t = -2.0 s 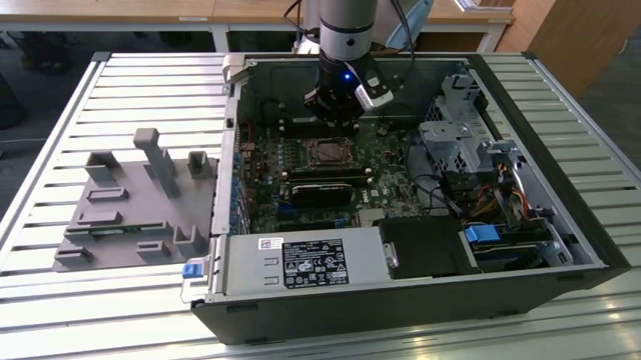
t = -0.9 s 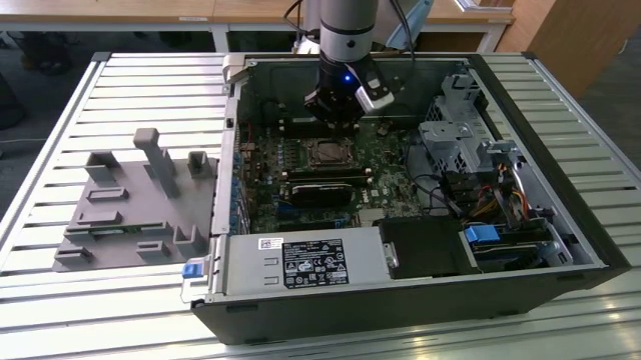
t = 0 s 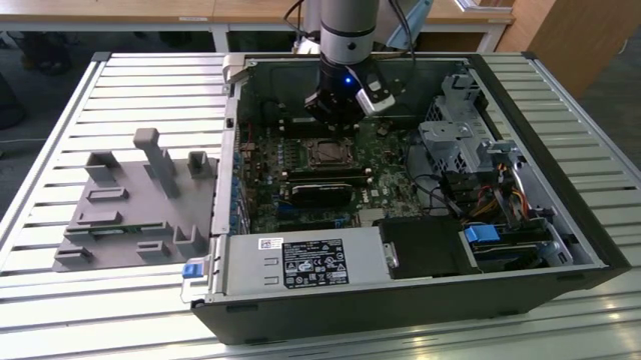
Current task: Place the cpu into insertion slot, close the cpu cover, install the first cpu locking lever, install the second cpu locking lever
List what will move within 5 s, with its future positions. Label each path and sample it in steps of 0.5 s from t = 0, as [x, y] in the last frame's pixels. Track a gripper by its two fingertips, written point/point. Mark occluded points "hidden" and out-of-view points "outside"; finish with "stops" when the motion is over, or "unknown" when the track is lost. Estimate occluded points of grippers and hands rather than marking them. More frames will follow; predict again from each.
gripper: [338, 144]/[337, 144] [338, 144]/[337, 144] [339, 139]/[338, 139] [339, 137]/[339, 137] [341, 143]/[340, 143] [342, 150]/[342, 150] [343, 153]/[342, 153] [344, 158]/[343, 158] [343, 160]/[343, 160] [338, 163]/[338, 163] [331, 164]/[331, 164]

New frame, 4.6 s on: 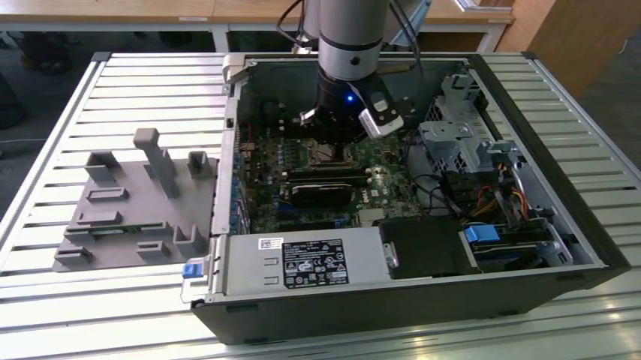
gripper: [337, 163]/[337, 163] [330, 164]/[329, 164] [325, 167]/[325, 167] [324, 169]/[324, 169] [324, 169]/[323, 169] [321, 171]/[320, 171] [317, 170]/[317, 170] stops

